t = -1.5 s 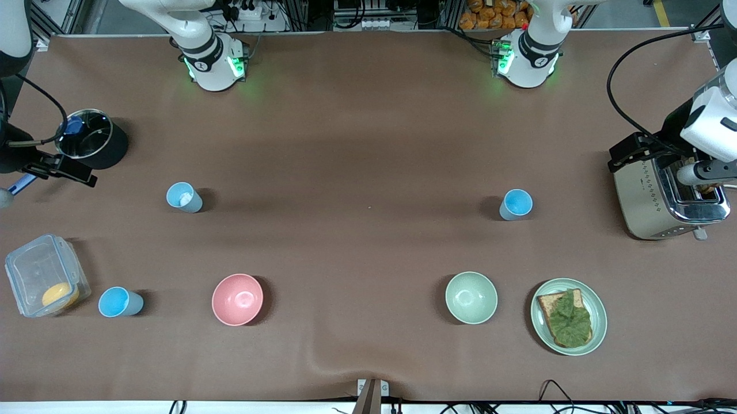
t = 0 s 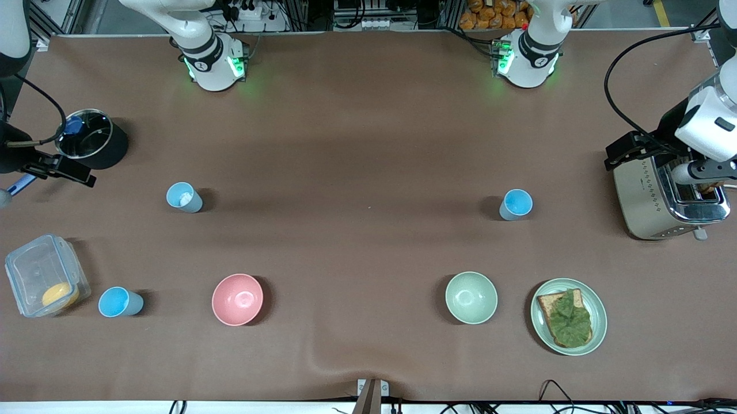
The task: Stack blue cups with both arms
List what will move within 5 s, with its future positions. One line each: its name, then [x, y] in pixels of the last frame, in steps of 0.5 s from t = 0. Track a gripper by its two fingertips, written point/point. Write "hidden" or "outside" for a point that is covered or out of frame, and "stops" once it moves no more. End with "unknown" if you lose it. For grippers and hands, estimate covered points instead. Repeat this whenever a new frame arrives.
robot's right gripper: [50, 175]/[92, 183] [50, 175]/[92, 183] [50, 175]/[92, 182] [50, 175]/[92, 182] [50, 175]/[92, 182] [50, 175]/[93, 182] [58, 178]/[100, 185] [80, 192]/[118, 197] [121, 209]/[154, 210] [136, 206]/[166, 204] [146, 201]/[176, 199]

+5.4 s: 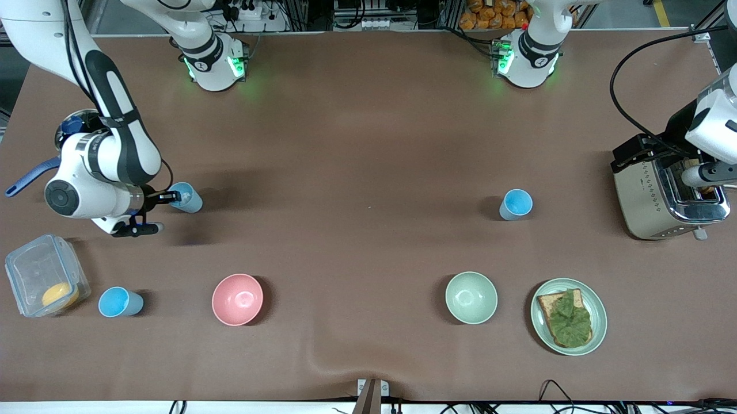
pale blue cup: [184, 198] [190, 198] [256, 197] [350, 201] [380, 197] [400, 192] [408, 190] stops
robot's left gripper: [617, 167]/[661, 163] [617, 168]/[662, 163] [617, 168]/[662, 163] [618, 168]/[662, 163] [618, 168]/[662, 163] [618, 168]/[663, 163] [591, 197]/[632, 194] [553, 207]/[587, 203] [526, 204]/[558, 202] [523, 199]/[554, 198] [518, 202]/[547, 201]
robot's right gripper: [165, 199]/[179, 197] [175, 197]/[176, 197] [238, 196]/[238, 196] [342, 198]/[343, 198] [388, 186]/[389, 186] [396, 184]/[397, 184] [388, 185]/[411, 187] [360, 192]/[391, 198] [279, 200]/[313, 206] [196, 198]/[231, 207] [95, 188]/[134, 194]

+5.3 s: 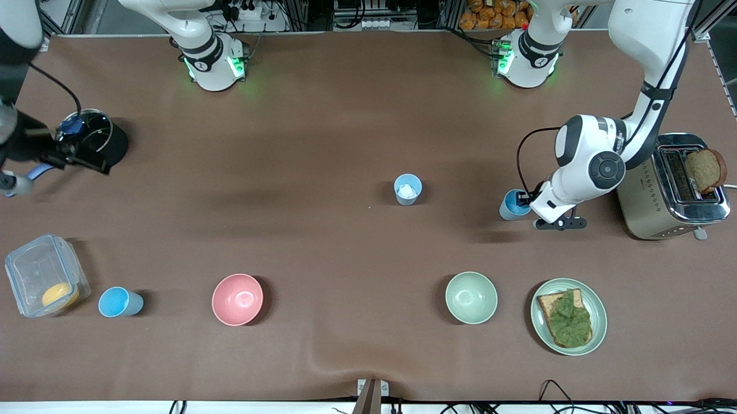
bright blue cup: [516, 205] [517, 207] [478, 197] [433, 187] [407, 186] stops
robot's left gripper: [521, 203]/[536, 202] [532, 208]/[533, 208] [501, 198]/[502, 198] [444, 186]/[445, 186] [421, 188]/[422, 188] [422, 184]/[422, 184] [421, 181]/[422, 181] [422, 180]/[423, 180] [415, 180]/[432, 183] [459, 202]/[493, 202] [557, 199]/[595, 191]
robot's right gripper: [66, 164]/[107, 169] [49, 139]/[93, 143] [47, 140]/[90, 144] [40, 139]/[84, 145] [45, 141]/[89, 146] stops

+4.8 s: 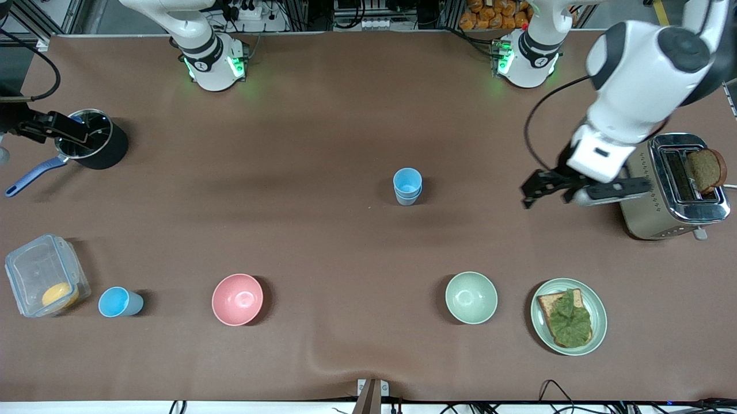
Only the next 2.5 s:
robot's left gripper: [532, 204]/[568, 198] [610, 177]/[652, 165] [649, 165]/[694, 154] [631, 162]/[676, 153] [633, 163]/[679, 153] [639, 165]/[688, 161]

